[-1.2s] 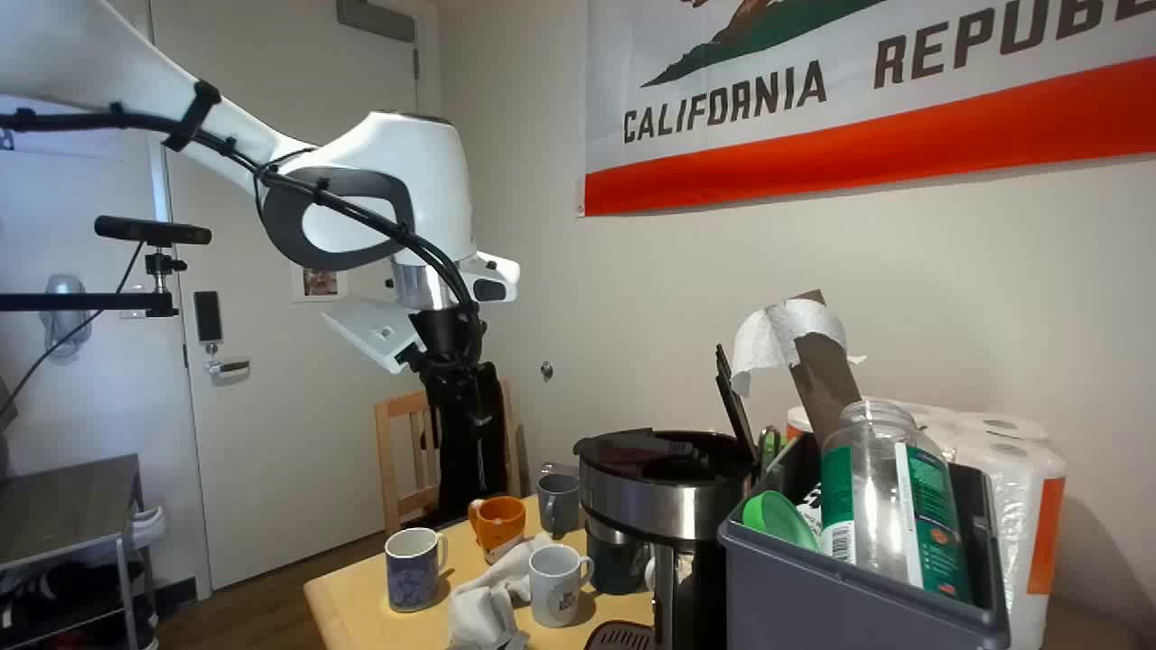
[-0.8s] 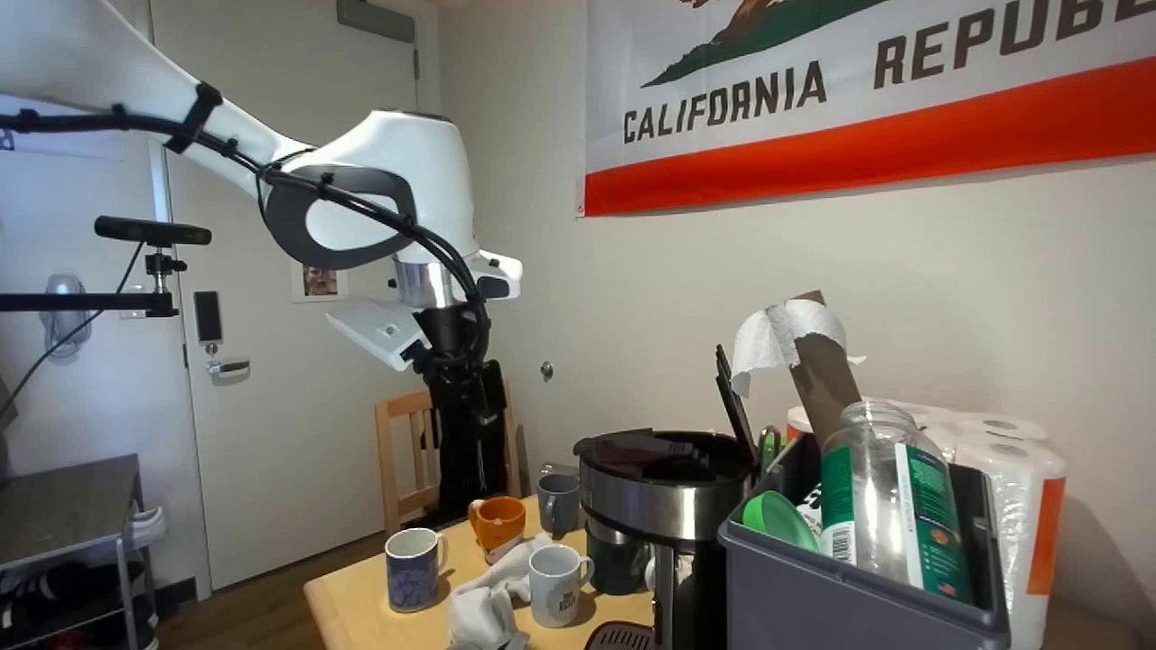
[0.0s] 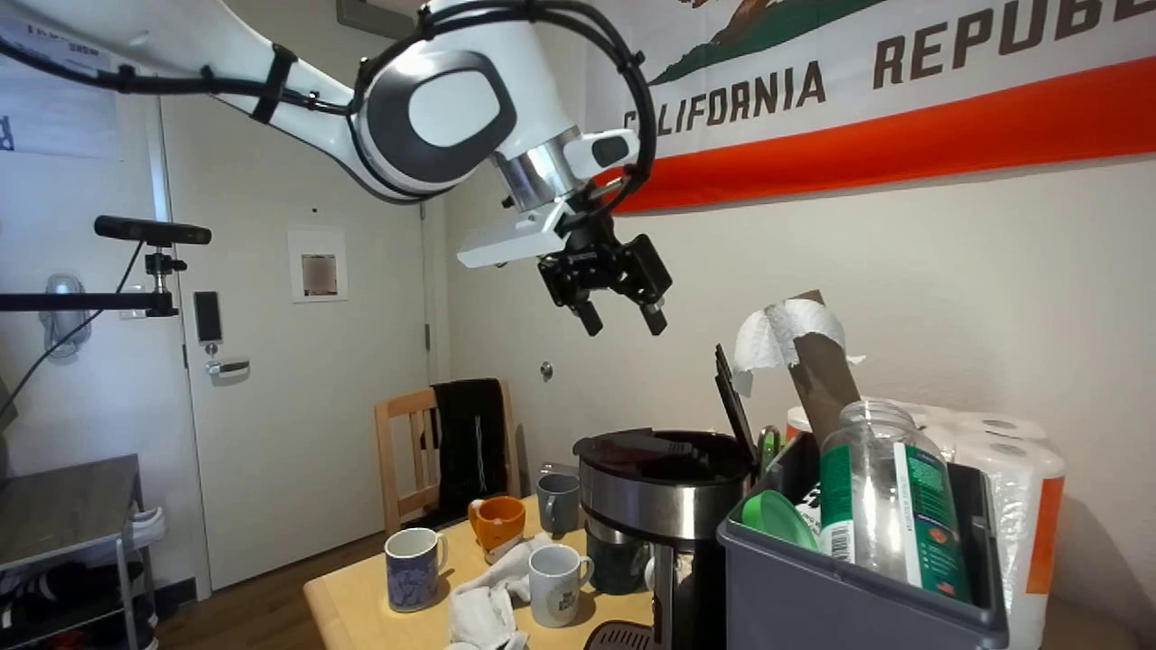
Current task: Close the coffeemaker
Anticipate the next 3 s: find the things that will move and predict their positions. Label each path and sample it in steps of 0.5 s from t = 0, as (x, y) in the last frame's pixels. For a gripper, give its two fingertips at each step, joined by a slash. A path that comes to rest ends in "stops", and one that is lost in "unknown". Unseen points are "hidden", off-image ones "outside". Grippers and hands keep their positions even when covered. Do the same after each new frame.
black coffeemaker lid: (735, 406) (735, 406) (735, 406) (721, 413) (679, 442) (667, 451) (667, 451)
gripper: (661, 328)/(601, 330) (738, 310)/(673, 319) (763, 365)/(699, 358) (744, 416)/(692, 385) (735, 425)/(688, 388) (724, 426)/(675, 390) (672, 389)/(620, 366)

